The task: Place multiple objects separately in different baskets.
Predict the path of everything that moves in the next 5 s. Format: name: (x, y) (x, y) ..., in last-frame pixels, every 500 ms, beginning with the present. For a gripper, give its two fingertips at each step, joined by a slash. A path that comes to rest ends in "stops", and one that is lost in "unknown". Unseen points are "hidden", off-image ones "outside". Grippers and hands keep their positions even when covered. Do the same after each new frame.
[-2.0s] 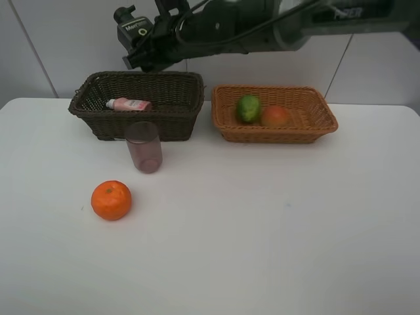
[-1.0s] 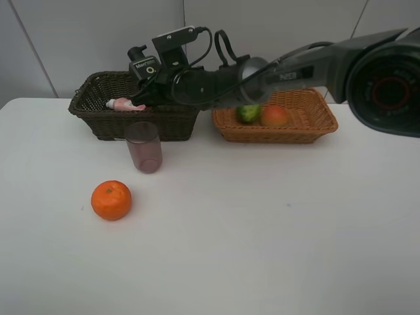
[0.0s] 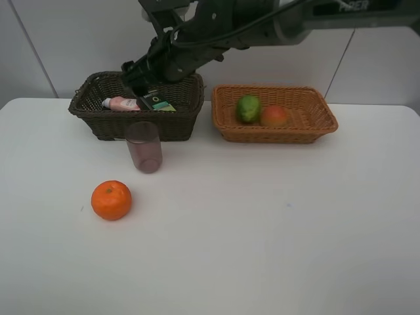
right gripper: (131, 90)/(157, 80) (164, 102)/(206, 90) (166, 110)/(215, 100) (220, 110)/(268, 101) (371, 104)/(417, 97) outside outside outside outside outside outside

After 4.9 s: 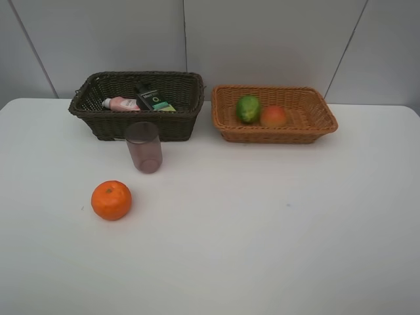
left gripper: outside outside outside (55, 154)/(98, 170) (125, 114)/(163, 132) (134, 118)/(166, 139) (136, 136)/(167, 157) (136, 149)/(163, 170) (149, 158)/(160, 167) (150, 157)/(158, 164) (148, 152)/(156, 157)

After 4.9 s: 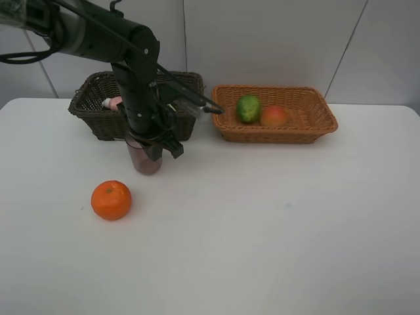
translucent purple cup: (143, 149) (141, 133) (132, 115) (109, 90) (96, 75) (98, 84) (100, 92) (109, 100) (114, 103) stops
left gripper: (148, 156)/(156, 161) (148, 139)/(155, 144) (142, 118)/(149, 122) (124, 92)/(131, 93) (112, 78)/(118, 79) (111, 87)/(117, 88) (111, 97)/(117, 98) (102, 99)/(127, 103) (93, 86)/(130, 91) (81, 82)/(122, 89) (65, 111)/(112, 119)

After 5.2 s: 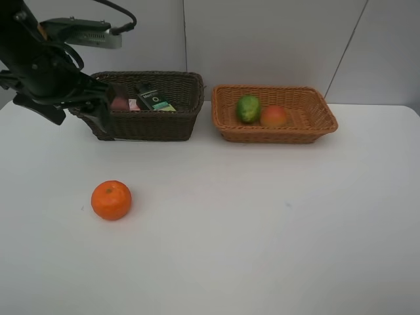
left gripper: (60, 124)/(109, 133) (58, 168)/(106, 172) (73, 175)/(118, 183) (78, 182)/(121, 194) (84, 189)/(123, 204) (89, 195)/(125, 214) (90, 197)/(126, 216) (91, 195)/(127, 214) (91, 202)/(126, 222) (93, 206)/(127, 226) (98, 204)/(129, 223)

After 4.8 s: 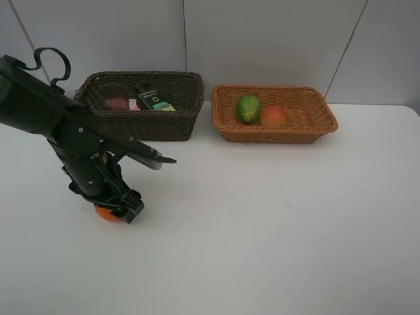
orange: (114, 202) (115, 201) (115, 200) (132, 169) (189, 123) (234, 85) (246, 83) (243, 99) (239, 103) (236, 112) (235, 116)
left gripper: (97, 204)/(129, 223) (99, 204)/(129, 222) (100, 203)/(130, 221) (116, 171)/(150, 190) (173, 124)/(208, 140) (221, 87)/(252, 100) (236, 86)/(260, 98) (233, 102)/(258, 115) (219, 97)/(247, 110) (196, 86)/(226, 98) (116, 89)/(146, 99)

